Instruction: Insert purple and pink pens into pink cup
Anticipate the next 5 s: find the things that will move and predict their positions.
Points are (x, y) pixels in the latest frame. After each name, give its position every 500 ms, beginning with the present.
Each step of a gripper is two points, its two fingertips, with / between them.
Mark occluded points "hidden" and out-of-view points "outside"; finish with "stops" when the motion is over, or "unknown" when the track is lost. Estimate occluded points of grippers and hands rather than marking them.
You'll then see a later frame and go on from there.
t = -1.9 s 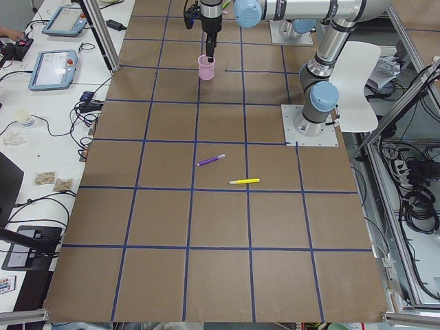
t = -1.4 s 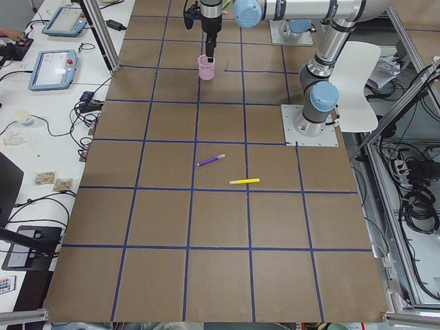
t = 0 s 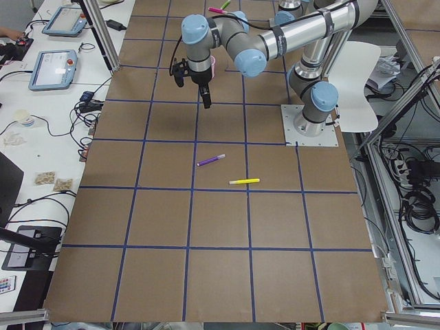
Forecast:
purple pen: (211, 160) (211, 160) (211, 160) (211, 160) (211, 160) (211, 160) (210, 159) (204, 156) (199, 151) (194, 143) (189, 135)
pink pen: (218, 10) (218, 10) (218, 10) (218, 10) (217, 11) (216, 11) (214, 12) (208, 12) (203, 16) (203, 26) (202, 36)
robot's left gripper: (207, 119)/(202, 102) (201, 141)/(196, 125) (200, 159)/(194, 143) (202, 169)/(196, 153) (203, 171)/(197, 156) (203, 170)/(198, 158) (202, 168)/(199, 161) (197, 164)/(196, 161) (181, 151)/(180, 148) (174, 137)/(174, 134) (175, 137)/(174, 134)
robot's right gripper: outside outside/(205, 0) (213, 6)/(203, 10) (215, 10)/(205, 14) (215, 12)/(207, 15) (213, 13)/(210, 15) (211, 11)/(208, 12) (206, 10)/(203, 10) (202, 16)/(199, 15) (202, 22)/(199, 21) (202, 31)/(199, 31)

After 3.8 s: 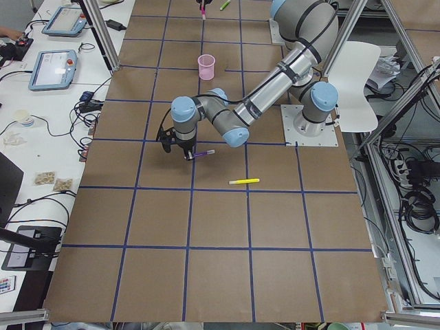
purple pen: (201, 154) (196, 146) (191, 138) (189, 134) (189, 134) (189, 135) (189, 134) (185, 122) (182, 96) (179, 70) (185, 60)
pink pen: (203, 12) (203, 22) (202, 32) (203, 42) (206, 51) (208, 60) (207, 63) hidden hidden (206, 63) (206, 63)
robot's left gripper: (187, 158)/(186, 155) (175, 139)/(174, 136) (174, 137)/(174, 134) (175, 138)/(175, 135) (175, 138)/(175, 135) (175, 138)/(175, 135) (175, 138)/(175, 135) (171, 127)/(170, 123) (162, 96)/(161, 93) (166, 67)/(165, 64) (178, 56)/(177, 53)
robot's right gripper: (202, 14)/(200, 13) (202, 20)/(199, 19) (202, 29)/(199, 28) (203, 35)/(200, 34) (205, 42)/(202, 42) (207, 46)/(203, 47) (209, 48)/(203, 49) (208, 39)/(198, 40) (203, 11)/(192, 9) outside outside

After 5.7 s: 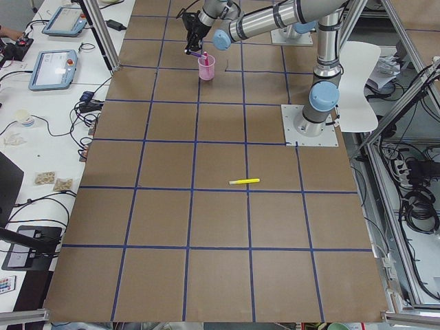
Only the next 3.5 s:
purple pen: (197, 55) (201, 57) (204, 59) (204, 60) stops
robot's left gripper: (188, 56)/(187, 54) (191, 60)/(190, 58) (193, 59)/(191, 56) (196, 61)/(191, 50) (195, 61)/(189, 49) (184, 67)/(179, 54) (187, 67)/(187, 54) (197, 68)/(197, 53)

